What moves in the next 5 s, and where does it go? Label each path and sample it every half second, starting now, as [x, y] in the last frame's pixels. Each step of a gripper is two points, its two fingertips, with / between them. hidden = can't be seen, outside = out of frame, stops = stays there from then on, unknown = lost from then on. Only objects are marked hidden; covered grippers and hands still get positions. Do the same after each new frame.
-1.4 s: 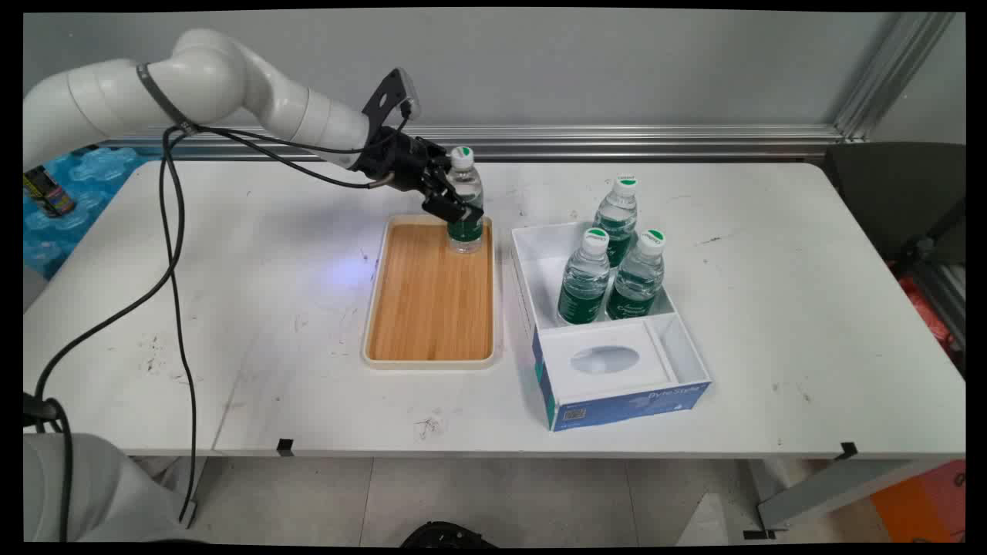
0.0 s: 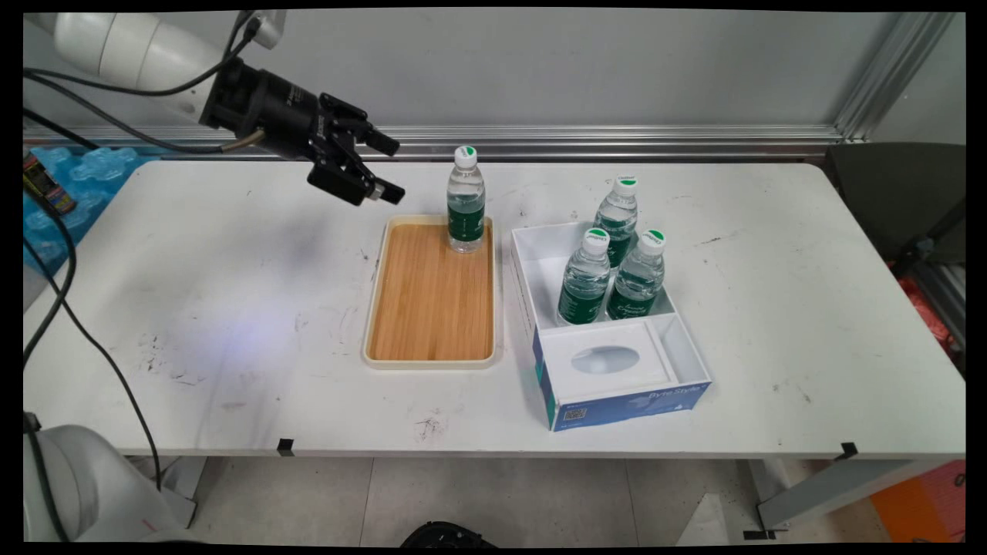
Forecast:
water bottle with green label: [585, 282] [585, 282] [585, 282] [585, 282] [585, 282] [587, 281] [586, 281] [583, 271] [551, 257] [515, 238] [485, 214]
black robot gripper: [401, 196]/[396, 148] [434, 226]/[428, 174] [496, 267]/[487, 215] [537, 283]/[525, 232] [575, 294]/[560, 245] [591, 291]/[578, 256] [595, 291]/[584, 259] [592, 280]/[581, 247] [552, 268]/[544, 233] [510, 250]/[504, 213] [480, 226]/[473, 188]

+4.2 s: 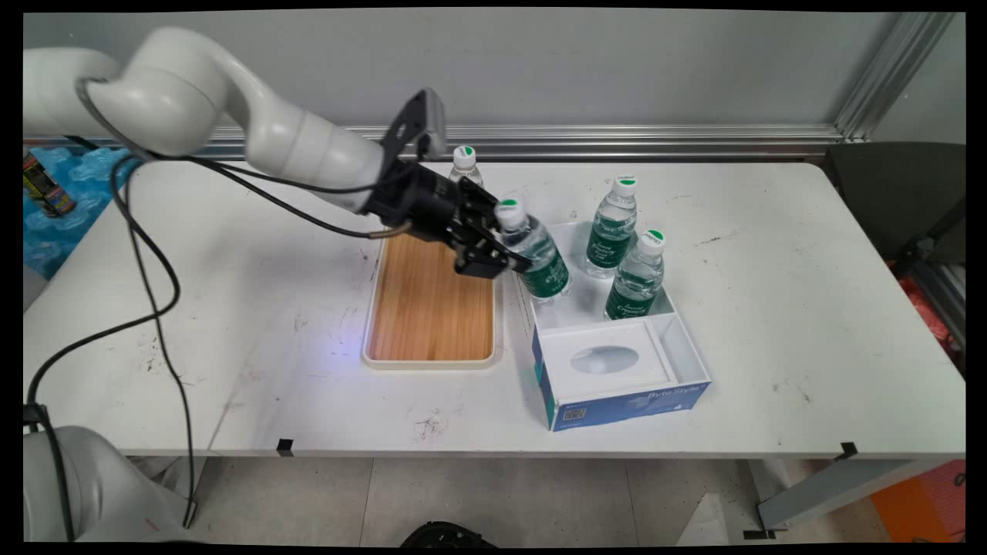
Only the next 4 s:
water bottle with green label: [532, 253] [503, 229] [474, 204] [446, 192] [429, 226] [450, 259] [465, 274] [470, 280] [470, 281]
black robot gripper: [529, 265]/[523, 228] [498, 240]/[492, 203] [467, 216]/[461, 177] [439, 203]/[433, 164] [423, 238]/[422, 198] [445, 268]/[446, 230] [462, 283]/[464, 247] [467, 288]/[472, 254] [469, 288]/[475, 254]

